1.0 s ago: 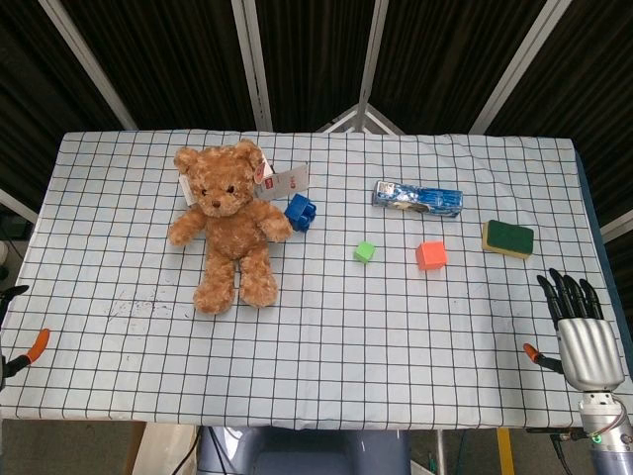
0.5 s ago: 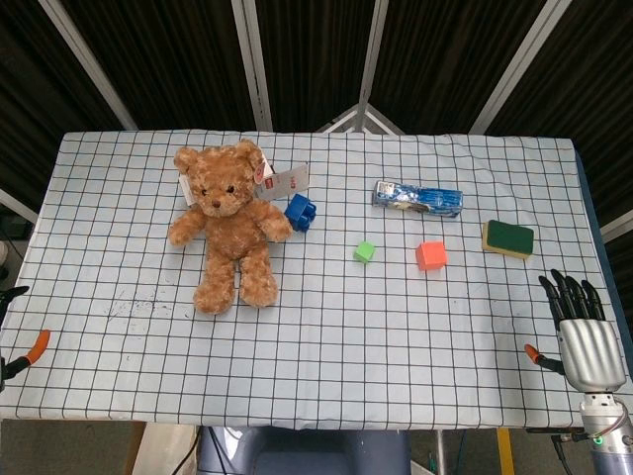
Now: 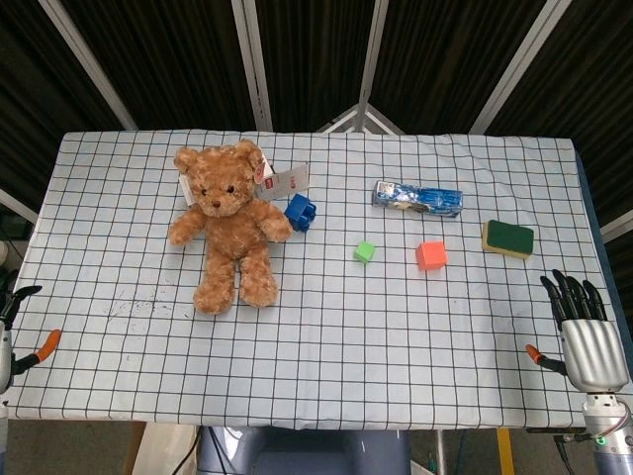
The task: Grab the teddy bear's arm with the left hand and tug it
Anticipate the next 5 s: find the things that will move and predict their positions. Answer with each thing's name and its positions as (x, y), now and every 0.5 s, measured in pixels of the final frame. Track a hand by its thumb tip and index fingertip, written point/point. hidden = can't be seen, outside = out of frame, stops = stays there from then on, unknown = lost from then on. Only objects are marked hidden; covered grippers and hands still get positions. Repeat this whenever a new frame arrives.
left robot hand: (57, 331)/(42, 288) (115, 306)/(103, 265) (151, 274)/(134, 234) (174, 262)/(150, 222) (190, 254)/(169, 222) (196, 247)/(181, 221) (193, 239)/(184, 220) (186, 236)/(178, 219) (188, 233)/(181, 216) (179, 241)/(171, 226) (176, 238)/(168, 224)
right robot hand: (527, 346)/(542, 277) (524, 346)/(537, 277) (524, 346)/(537, 277) (525, 346)/(537, 276) (524, 346)/(536, 276) (523, 346)/(535, 276) (523, 347)/(534, 277) (522, 347)/(534, 277) (521, 347)/(531, 278) stops

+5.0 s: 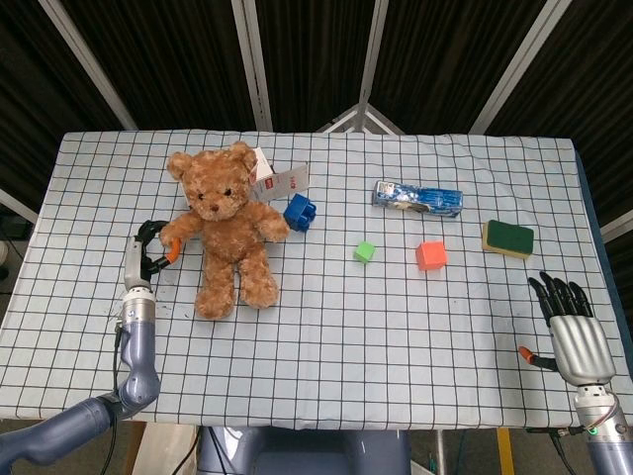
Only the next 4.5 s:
left robot hand: (176, 238)/(168, 224) (175, 241)/(168, 227) (174, 240)/(167, 225) (174, 243)/(166, 228) (172, 244)/(165, 229) (179, 240)/(173, 224) (181, 243)/(173, 227) (180, 245)/(171, 223) (170, 270)/(143, 224) (105, 314)/(91, 268)

